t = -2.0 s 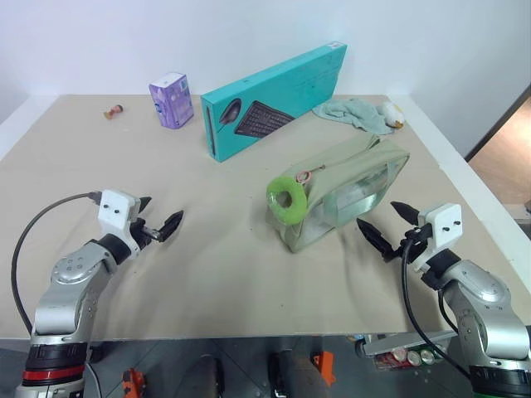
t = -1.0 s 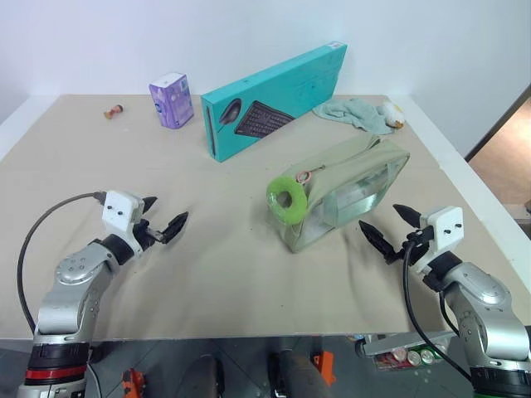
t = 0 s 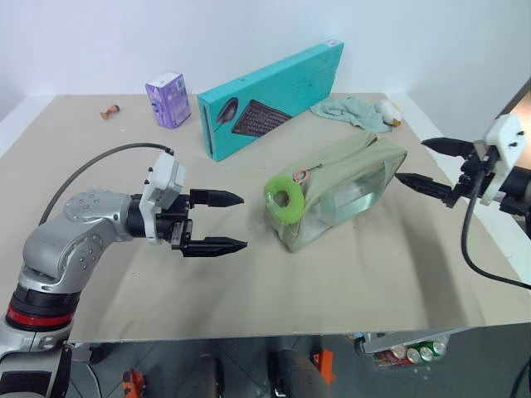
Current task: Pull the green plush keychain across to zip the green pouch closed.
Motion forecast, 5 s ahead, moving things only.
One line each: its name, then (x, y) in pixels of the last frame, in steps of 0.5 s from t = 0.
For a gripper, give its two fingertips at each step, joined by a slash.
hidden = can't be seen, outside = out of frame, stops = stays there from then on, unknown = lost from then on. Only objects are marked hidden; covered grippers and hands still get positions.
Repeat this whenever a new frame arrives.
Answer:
green zip pouch: (337, 190) (337, 190) (322, 191) (281, 199) (259, 201) (254, 199) (252, 198) (253, 198) (256, 200) (254, 196) (253, 193)
green plush ring keychain: (285, 199) (285, 199) (260, 194) (206, 184) (185, 180) (183, 172) (183, 169) (182, 169) (177, 169) (171, 154) (173, 145)
left gripper: (244, 201)/(248, 244) (246, 196)/(253, 238) (230, 189)/(240, 227) (211, 181)/(221, 219) (186, 178)/(203, 213) (168, 170)/(190, 196) (157, 164)/(178, 186) (167, 166)/(185, 189) (182, 170)/(195, 189) (188, 167)/(191, 170) (191, 160)/(193, 164)
right gripper: (421, 143)/(395, 175) (394, 141)/(374, 172) (377, 162)/(371, 171) (336, 185)/(333, 189) (317, 194)/(313, 198) (310, 194)/(306, 197) (309, 193)/(305, 197) (310, 193)/(306, 196) stops

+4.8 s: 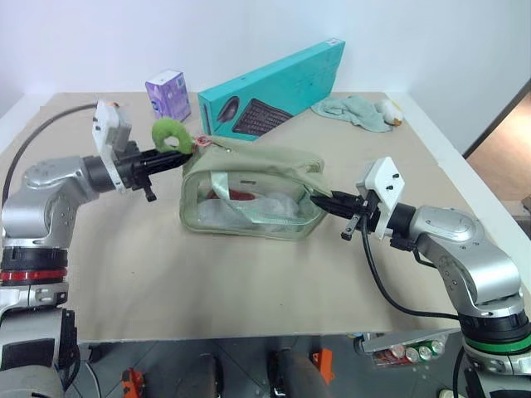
green plush ring keychain: (173, 137) (174, 158) (175, 167) (171, 173) (167, 179) (169, 171) (191, 161) (223, 154) (224, 147) (216, 143) (230, 157)
left gripper: (190, 152)/(192, 155) (192, 173)/(195, 177) (176, 170)/(192, 191) (173, 165)/(188, 186) (171, 160)/(184, 182) (170, 153)/(177, 164) (194, 148)/(197, 152) (231, 141)/(234, 146) (231, 132)/(234, 136) (223, 125)/(225, 128) (238, 142)/(241, 145)

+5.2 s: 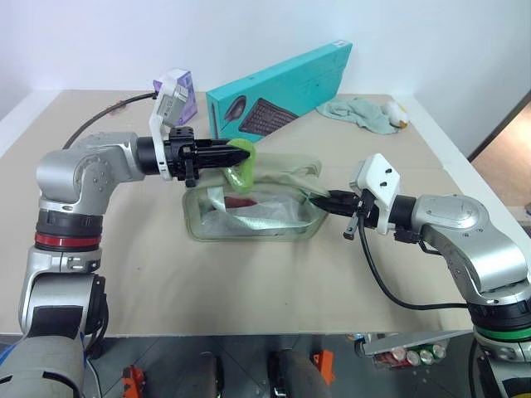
green zip pouch: (253, 197) (252, 198) (252, 198) (251, 198) (262, 197) (295, 200) (299, 201) (299, 201) (304, 199) (307, 198) (309, 197)
green plush ring keychain: (240, 165) (217, 175) (217, 175) (216, 174) (222, 175) (263, 184) (267, 178) (266, 172) (280, 142) (308, 125) (344, 125)
left gripper: (248, 151)/(251, 154) (207, 158)/(213, 195) (178, 177)/(187, 210) (189, 184)/(200, 199) (202, 192)/(206, 196) (238, 198)/(242, 202) (242, 195)/(247, 198) (243, 194)/(247, 197) (246, 192)/(249, 196) (248, 192)/(251, 196) (250, 191)/(253, 195)
right gripper: (313, 195)/(309, 199) (312, 196)/(308, 200) (312, 196)/(308, 200) (310, 194)/(306, 198) (324, 182)/(306, 207) (305, 133)/(285, 187) (283, 164)/(269, 204) (276, 176)/(271, 188) (291, 149)/(286, 156) (319, 124)/(314, 131) (356, 121)/(351, 127)

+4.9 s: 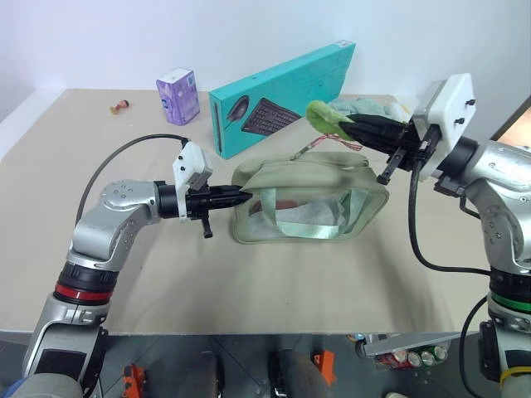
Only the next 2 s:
green plush ring keychain: (330, 121) (398, 138) (402, 188) (398, 215) (385, 220)
left gripper: (250, 192)/(253, 195) (251, 190)/(255, 194) (255, 189)/(259, 193) (255, 186)/(260, 192) (245, 169)/(255, 186)
right gripper: (343, 117)/(338, 124) (411, 135)/(406, 140) (405, 184)/(402, 187) (396, 208)/(392, 211) (405, 192)/(387, 213)

